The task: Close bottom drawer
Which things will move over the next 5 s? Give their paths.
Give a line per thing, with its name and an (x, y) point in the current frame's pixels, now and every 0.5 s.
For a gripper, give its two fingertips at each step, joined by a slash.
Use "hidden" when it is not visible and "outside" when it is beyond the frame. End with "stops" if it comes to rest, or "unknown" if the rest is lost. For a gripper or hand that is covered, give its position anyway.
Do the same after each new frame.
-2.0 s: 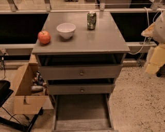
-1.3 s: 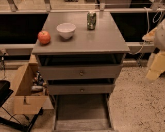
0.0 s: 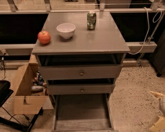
robot gripper with yellow fingers: (150, 92)/(148, 130) (143, 97)/(142, 131) (137, 103)/(136, 131) (131, 108)/(130, 131) (127, 112)/(126, 131) (123, 115)/(122, 131) (121, 117)/(119, 131) outside outside outside outside

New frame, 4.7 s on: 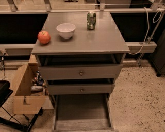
gray wooden drawer: (83, 114) (83, 113) (82, 110) (82, 108) (82, 103) (82, 101) (82, 98) (82, 96) (82, 94) stops
robot gripper with yellow fingers: outside outside outside (98, 129)/(98, 130) (96, 123)/(97, 125) (96, 117)/(97, 118) (95, 113)/(96, 115) (94, 110)/(95, 112) (95, 105)/(96, 106) (94, 104)/(95, 105) (93, 104)/(94, 105)

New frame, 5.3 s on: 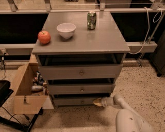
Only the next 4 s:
robot gripper with yellow fingers: (93, 102)/(93, 103) (93, 105)/(93, 106) (92, 114)/(93, 116) (102, 115)/(103, 117) (109, 112)/(110, 113) (111, 111)/(112, 112) (113, 110)/(114, 111) (116, 112)/(117, 114) (124, 118)/(125, 119)

